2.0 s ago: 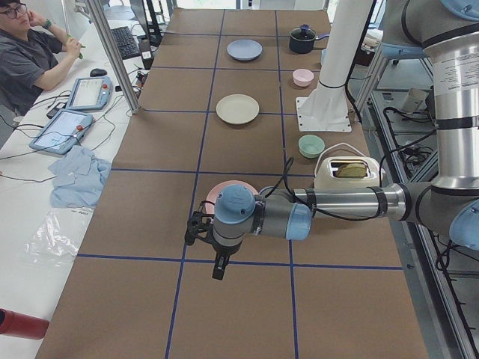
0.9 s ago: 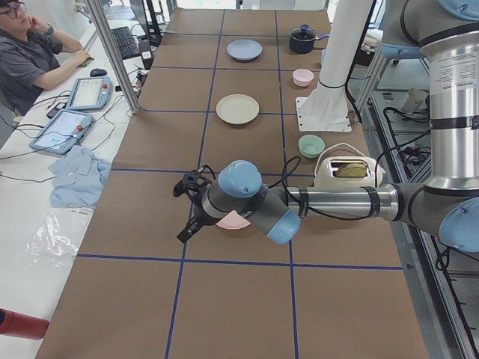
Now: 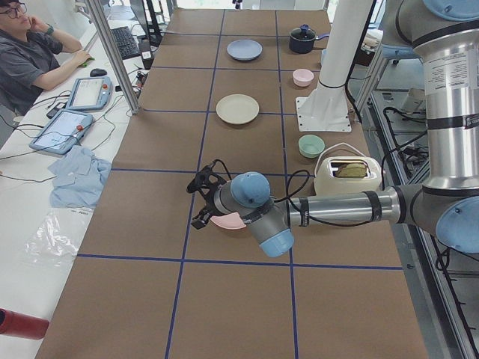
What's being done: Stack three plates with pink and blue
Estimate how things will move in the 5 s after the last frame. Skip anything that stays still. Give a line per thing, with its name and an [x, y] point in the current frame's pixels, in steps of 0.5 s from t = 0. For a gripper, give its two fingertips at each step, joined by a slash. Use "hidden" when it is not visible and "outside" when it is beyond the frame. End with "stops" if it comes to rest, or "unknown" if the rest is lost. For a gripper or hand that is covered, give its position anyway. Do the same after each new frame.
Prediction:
pink plate: [232, 204] [232, 204] [232, 204] [232, 202] [230, 192] [225, 160] [220, 129] [227, 110] [232, 106] [234, 107] [236, 108]
robot's left gripper: [202, 220]/[216, 199] [216, 230]/[222, 209] [226, 231]/[228, 215] [229, 228]/[229, 223] [230, 220]/[230, 220] [228, 195]/[228, 194] [221, 146]/[221, 145] [229, 123]/[229, 122] [235, 118]/[235, 118] [237, 118]/[236, 114] [236, 119]/[238, 104]

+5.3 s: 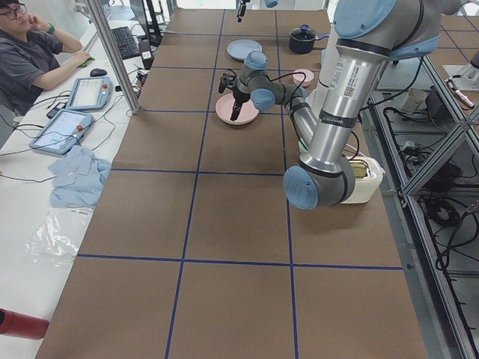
blue plate: [244, 49] [244, 49] [244, 49] [244, 50] [244, 52] [233, 52] [218, 52] [228, 73] [238, 94] [239, 104] [237, 106]
robot's left gripper: [232, 120]/[236, 105] [227, 124]/[233, 109] [227, 124]/[233, 110] [227, 124]/[233, 110] [227, 125]/[233, 110] [227, 125]/[232, 111] [212, 133]/[221, 120] [186, 164]/[201, 151] [177, 178]/[195, 165] [183, 184]/[200, 170] [184, 207]/[200, 190]
robot's right gripper: [240, 23]/[239, 19] [246, 37]/[245, 31] [248, 41]/[248, 38] [249, 42]/[249, 41] [246, 42]/[246, 42] [234, 42]/[234, 42] [223, 45]/[223, 45] [230, 68]/[230, 67] [244, 85]/[244, 85] [238, 84]/[240, 80] [220, 58]/[222, 50]

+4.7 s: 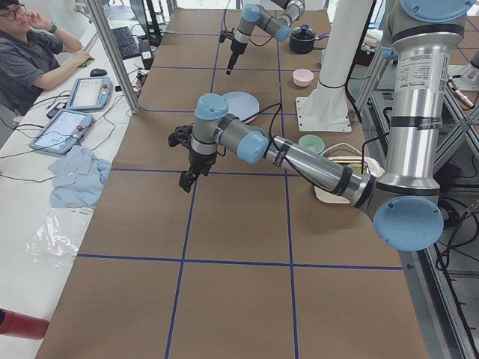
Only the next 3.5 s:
robot's left gripper: [187, 190]/[204, 175] [180, 222]/[195, 201] [190, 260]/[203, 234] [205, 275]/[215, 247] [210, 275]/[219, 247] [215, 273]/[224, 244] stops
robot's right gripper: [230, 76]/[232, 69] [217, 42]/[217, 34] [229, 13]/[226, 6] [248, 8]/[246, 1] stops

